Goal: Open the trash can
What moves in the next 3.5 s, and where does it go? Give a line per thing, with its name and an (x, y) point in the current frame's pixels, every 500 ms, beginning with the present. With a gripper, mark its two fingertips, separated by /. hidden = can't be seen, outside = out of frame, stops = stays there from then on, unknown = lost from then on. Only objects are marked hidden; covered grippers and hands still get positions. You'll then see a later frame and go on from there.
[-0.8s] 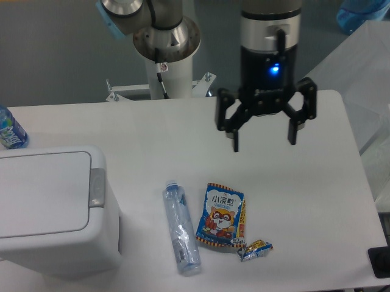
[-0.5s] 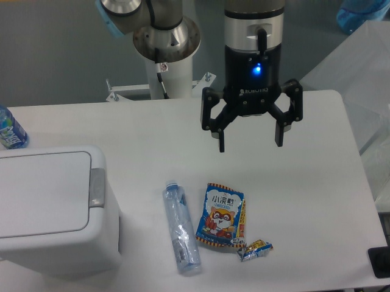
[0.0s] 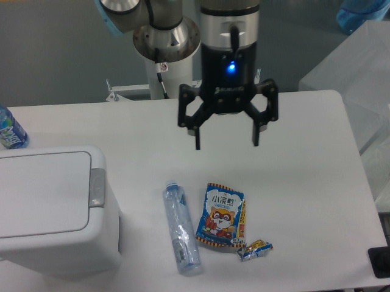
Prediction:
black two-finger gripper: (198, 150)/(255, 146) (150, 176)/(206, 173) (129, 184)/(182, 180) (112, 190)/(164, 186) (104, 193)/(157, 191) (101, 196)/(153, 194) (100, 198)/(152, 196) (100, 199)/(153, 197)

